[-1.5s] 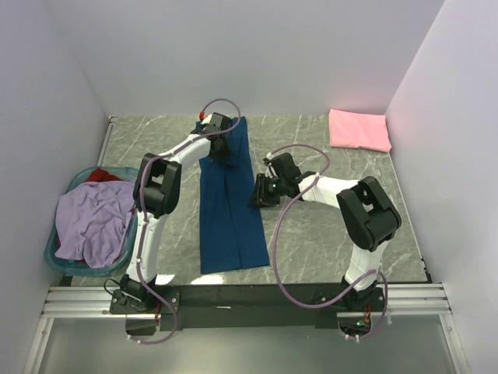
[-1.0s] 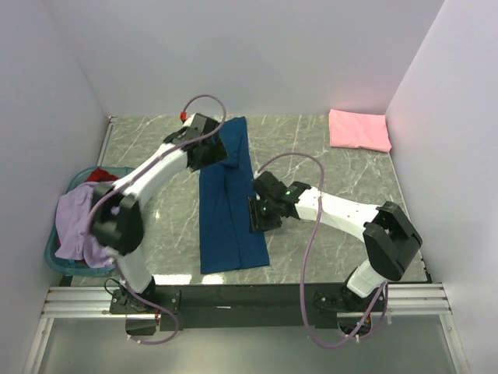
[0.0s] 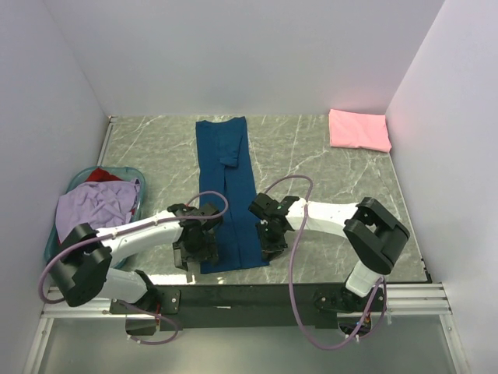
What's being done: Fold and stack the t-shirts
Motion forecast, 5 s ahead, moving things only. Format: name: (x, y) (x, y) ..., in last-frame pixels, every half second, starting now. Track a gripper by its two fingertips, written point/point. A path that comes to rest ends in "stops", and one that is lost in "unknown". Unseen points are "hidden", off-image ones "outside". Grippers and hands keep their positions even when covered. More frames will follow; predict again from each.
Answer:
blue t-shirt with cartoon print: (229, 198) (229, 198) (229, 198) (228, 191) (227, 182) (226, 174) stops
robot's left gripper: (189, 270)/(211, 265) (194, 272)/(209, 269) (206, 270)/(208, 270) (207, 273)/(207, 273) (209, 229)/(209, 229) (202, 185)/(202, 185) (203, 175)/(203, 175) (200, 178)/(205, 176) (197, 177)/(212, 170) (219, 207)/(219, 207) (222, 211)/(223, 211)
robot's right gripper: (264, 260)/(268, 259) (264, 260)/(264, 260) (264, 260)/(264, 260) (265, 264)/(265, 264) (258, 216)/(258, 216) (252, 174)/(252, 174) (254, 163)/(254, 163) (252, 163)/(252, 163) (251, 170)/(255, 170) (230, 182)/(231, 182) (227, 157)/(229, 157)

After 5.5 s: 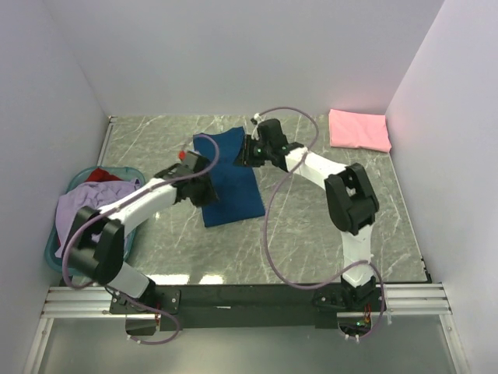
blue t-shirt with cartoon print: (228, 178) (228, 178) (226, 178) (226, 178) (226, 178) (226, 178) (226, 178) (226, 178) (230, 190) (246, 229) (247, 220)
robot's left gripper: (213, 203)/(219, 201) (205, 180)/(207, 179) (200, 179)/(208, 173) (189, 213)/(210, 203) (191, 229)/(206, 224) (198, 228)/(207, 225) (202, 227)/(207, 225) (206, 226)/(208, 225) (209, 228)/(209, 228) (215, 286)/(215, 286) (216, 246)/(216, 246)
robot's right gripper: (234, 164)/(238, 164) (237, 198)/(240, 200) (243, 214)/(246, 216) (256, 206)/(264, 208) (257, 208)/(266, 208) (258, 215)/(267, 215) (257, 216)/(264, 215) (257, 216)/(260, 216) (261, 221)/(261, 221) (288, 271)/(288, 271) (284, 240)/(284, 240)

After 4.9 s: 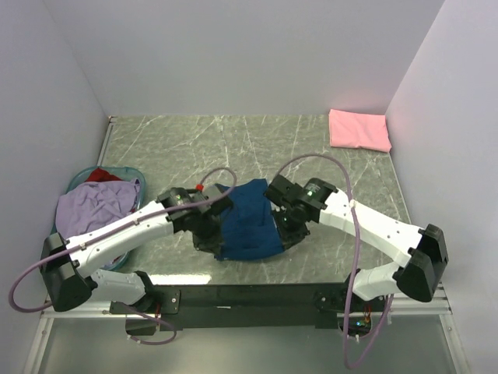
blue t-shirt with cartoon print: (247, 222) (245, 213) (244, 208) (244, 208) (243, 207) (243, 207) (242, 205) (240, 201) (239, 200) stops
robot's left gripper: (219, 254)/(219, 254) (213, 226)/(213, 226) (210, 199)/(210, 199) (213, 194)/(213, 194) (210, 194)/(210, 194) (196, 190)/(216, 182) (225, 190)/(240, 184) (224, 176)/(235, 168) (215, 175)/(227, 167) (217, 202)/(217, 202) (213, 198)/(216, 195)
robot's right gripper: (286, 247)/(286, 247) (279, 210)/(279, 210) (270, 186)/(270, 186) (266, 180)/(266, 180) (265, 182)/(265, 182) (263, 180)/(271, 180) (252, 183)/(257, 184) (252, 172)/(255, 175) (252, 167)/(256, 170) (254, 194)/(256, 197) (249, 190)/(252, 192)

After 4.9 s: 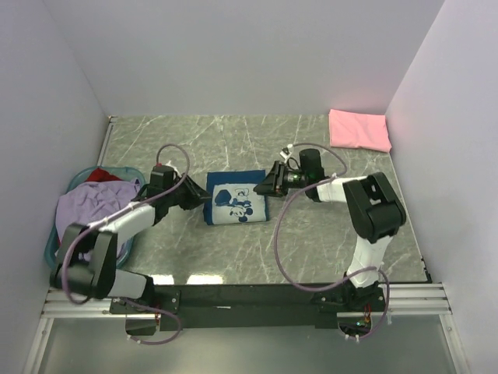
robot's left gripper: (209, 199)/(212, 196) (222, 221)/(222, 221) (209, 219)/(211, 217) (208, 210)/(210, 208) (194, 217)/(202, 210) (232, 199)/(253, 202) (261, 214)/(273, 223) (262, 220)/(269, 226) (263, 222)/(263, 222) (266, 215)/(266, 215) (265, 215)/(265, 215)
robot's right gripper: (253, 190)/(256, 192) (243, 217)/(244, 219) (253, 210)/(256, 212) (250, 169)/(253, 171) (256, 174)/(259, 177) (287, 174)/(301, 180) (321, 197)/(338, 209) (317, 200)/(332, 212) (307, 199)/(320, 210) (271, 195)/(278, 209) (255, 199)/(257, 202)

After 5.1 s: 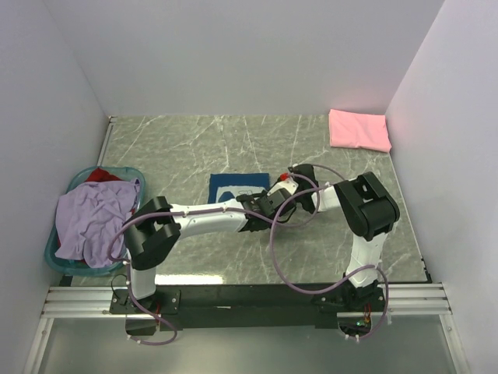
blue t-shirt with cartoon print: (239, 200) (248, 189) (284, 150) (316, 129) (330, 122) (342, 119) (354, 116) (353, 121) (358, 119) stops
robot's left gripper: (265, 215)/(265, 215) (243, 194)/(266, 199) (173, 186)/(196, 177) (165, 213)/(188, 203) (166, 218)/(189, 207) (173, 221)/(196, 212) stops
robot's right gripper: (257, 201)/(257, 202) (267, 187)/(267, 187) (302, 145)/(302, 145) (328, 122)/(328, 122) (341, 108)/(341, 108) (352, 108)/(352, 108) (368, 110)/(368, 110) (370, 117)/(370, 117) (375, 116)/(375, 116) (375, 117)/(388, 117) (371, 117)/(386, 118)

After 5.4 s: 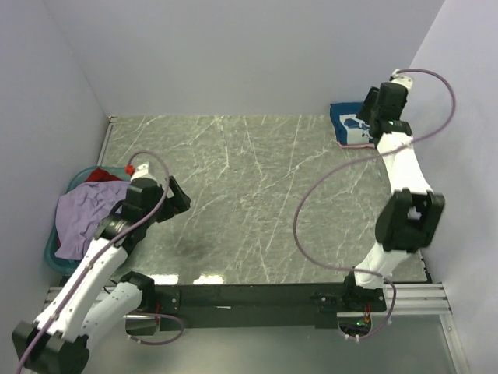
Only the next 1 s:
robot's left gripper: (166, 210)/(190, 200) (119, 200)/(142, 183) (99, 216)/(119, 198)
robot's right gripper: (366, 112)/(382, 118) (384, 140)/(409, 151) (361, 193)/(387, 200)

